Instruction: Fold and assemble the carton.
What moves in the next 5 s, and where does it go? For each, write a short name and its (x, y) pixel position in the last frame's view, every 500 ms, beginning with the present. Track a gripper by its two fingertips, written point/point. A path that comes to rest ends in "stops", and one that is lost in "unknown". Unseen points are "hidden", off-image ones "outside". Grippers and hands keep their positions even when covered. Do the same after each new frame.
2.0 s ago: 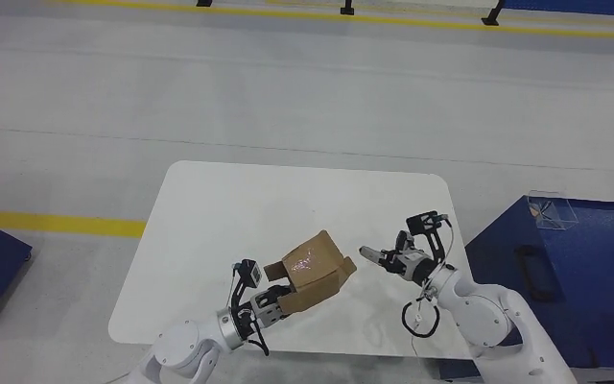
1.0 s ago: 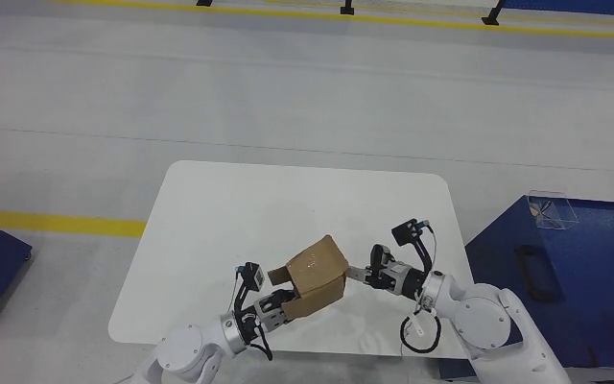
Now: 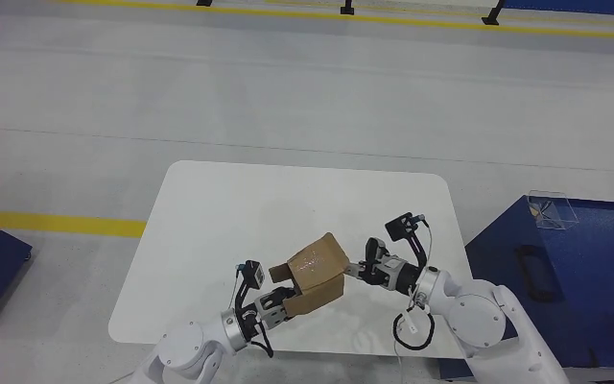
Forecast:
brown cardboard carton: (314, 276) (317, 277) (319, 278) (320, 283) (320, 286) (320, 285) (319, 284) (319, 283) (314, 284) (304, 289) (293, 295)
robot's left gripper: (316, 286)/(316, 286) (318, 286)/(318, 286) (320, 290)/(320, 290) (320, 293)/(320, 293) (323, 296)/(323, 296) (322, 297)/(322, 297) (321, 295)/(321, 295) (321, 295)/(321, 295) (333, 295)/(333, 295) (331, 302)/(331, 301) (302, 316)/(301, 315)
robot's right gripper: (335, 266)/(366, 247) (332, 269)/(365, 250) (331, 271)/(364, 252) (348, 264)/(378, 251) (337, 276)/(367, 260) (332, 278)/(362, 262) (399, 227)/(412, 228) (440, 219)/(437, 226) (439, 219)/(438, 226) (443, 215)/(446, 224) (435, 220)/(442, 227)

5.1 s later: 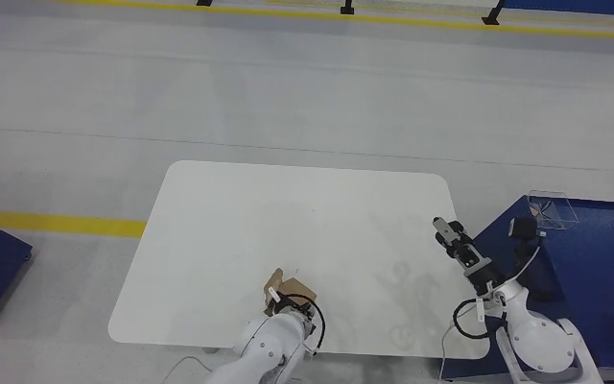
brown cardboard carton: (291, 296) (299, 292) (302, 290) (302, 290) (302, 290) (302, 290) (302, 290) (302, 290) (301, 289) (293, 283) (290, 280)
robot's left gripper: (305, 312)/(304, 312) (355, 319)/(312, 274) (358, 327)/(317, 268) (357, 328)/(317, 268) (265, 364)/(265, 301) (285, 350)/(290, 290) (295, 347)/(300, 288) (305, 346)/(306, 286) (307, 332)/(299, 274) (301, 338)/(291, 280) (305, 334)/(290, 278)
robot's right gripper: (435, 220)/(442, 227) (442, 216)/(448, 225) (444, 214)/(452, 225) (436, 218)/(446, 228) (347, 258)/(389, 250) (318, 273)/(360, 262) (311, 280)/(352, 267) (320, 261)/(361, 250) (333, 293)/(370, 272) (315, 276)/(354, 257) (317, 257)/(358, 240)

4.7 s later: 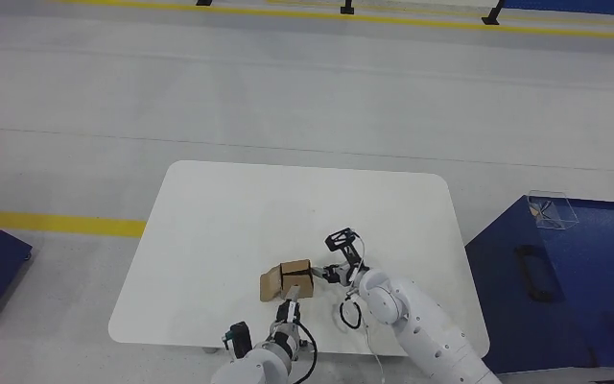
brown cardboard carton: (290, 280) (290, 280) (290, 280) (290, 281) (290, 281) (288, 281) (282, 281) (290, 281) (303, 281) stops
robot's left gripper: (305, 341)/(295, 283) (295, 313)/(274, 269) (295, 312)/(274, 273) (283, 306)/(252, 277) (279, 299)/(247, 273) (272, 298)/(240, 273) (261, 294)/(226, 274) (265, 286)/(228, 275) (292, 292)/(261, 272) (283, 292)/(255, 272) (281, 292)/(258, 272)
robot's right gripper: (310, 271)/(350, 253) (315, 246)/(358, 229) (308, 247)/(353, 227) (289, 263)/(332, 237) (286, 268)/(329, 241) (285, 270)/(327, 242) (283, 273)/(325, 244) (283, 271)/(326, 243) (323, 244)/(368, 227) (326, 243)/(371, 228) (327, 241)/(373, 229)

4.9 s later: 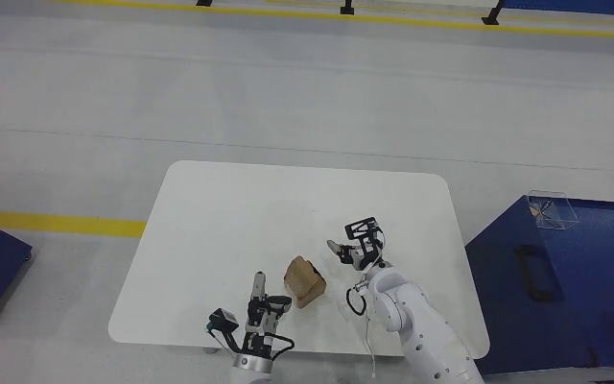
robot's left gripper: (281, 292)/(258, 273) (267, 297)/(280, 264) (283, 298)/(296, 273) (291, 302)/(307, 274) (294, 297)/(306, 272) (291, 295)/(303, 270) stops
robot's right gripper: (326, 243)/(371, 228) (320, 253)/(358, 242) (321, 255)/(360, 242) (324, 253)/(363, 240) (314, 259)/(355, 244) (313, 257)/(355, 241) (315, 252)/(357, 236) (310, 258)/(352, 240) stops

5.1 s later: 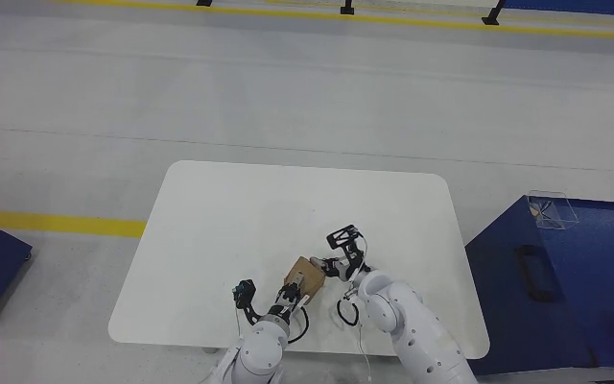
brown cardboard carton: (305, 280) (305, 280) (304, 280) (304, 279) (305, 278) (305, 277) (306, 276) (306, 276) (308, 274) (310, 270) (316, 272)
robot's left gripper: (290, 293)/(300, 272) (290, 292)/(300, 272) (291, 291)/(300, 272) (290, 291)/(299, 271) (291, 291)/(300, 270) (279, 289)/(293, 259) (259, 274)/(286, 254) (280, 267)/(328, 301) (276, 268)/(319, 297) (292, 271)/(316, 285) (296, 272)/(322, 277)
robot's right gripper: (309, 260)/(350, 241) (314, 258)/(352, 241) (307, 258)/(344, 240) (306, 256)/(342, 240) (307, 261)/(344, 242) (307, 261)/(345, 243) (318, 248)/(356, 234) (324, 247)/(363, 235) (324, 247)/(363, 235) (324, 247)/(363, 235) (350, 222)/(384, 221)

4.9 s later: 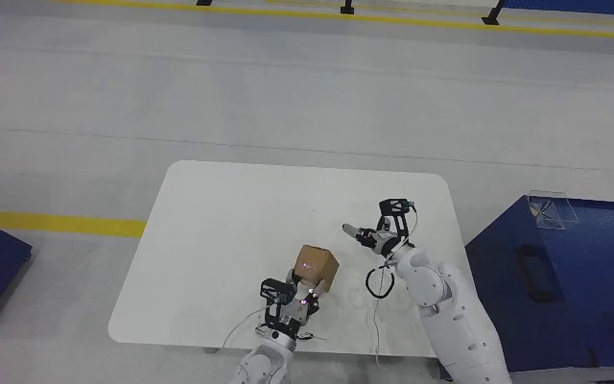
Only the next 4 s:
brown cardboard carton: (316, 269) (317, 287) (310, 276) stops
robot's left gripper: (297, 270)/(324, 279) (299, 298)/(322, 293) (265, 277)/(307, 273) (308, 265)/(315, 266) (306, 266)/(306, 266) (307, 271)/(308, 271) (294, 260)/(296, 260) (276, 262)/(317, 266) (276, 262)/(317, 266)

